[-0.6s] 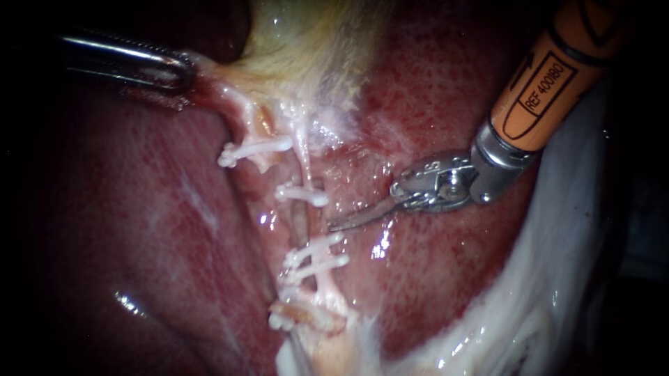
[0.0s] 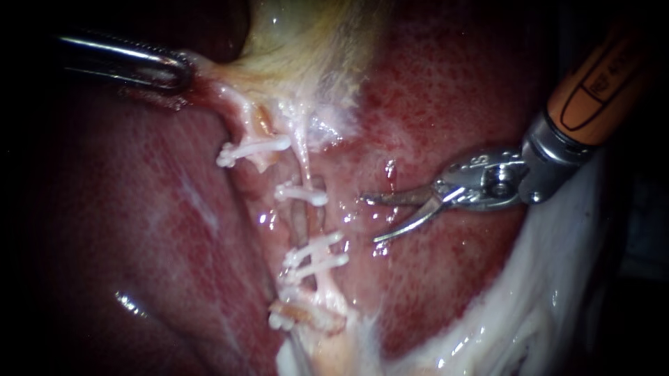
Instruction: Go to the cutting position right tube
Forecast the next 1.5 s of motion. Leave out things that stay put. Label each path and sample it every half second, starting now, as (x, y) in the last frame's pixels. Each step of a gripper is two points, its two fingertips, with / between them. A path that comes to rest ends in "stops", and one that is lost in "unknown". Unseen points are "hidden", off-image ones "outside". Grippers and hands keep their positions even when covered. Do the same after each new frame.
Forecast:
right gripper: (360, 196)/(373, 241) (333, 190)/(336, 232) (316, 212)/(306, 247) (308, 228)/(285, 258)

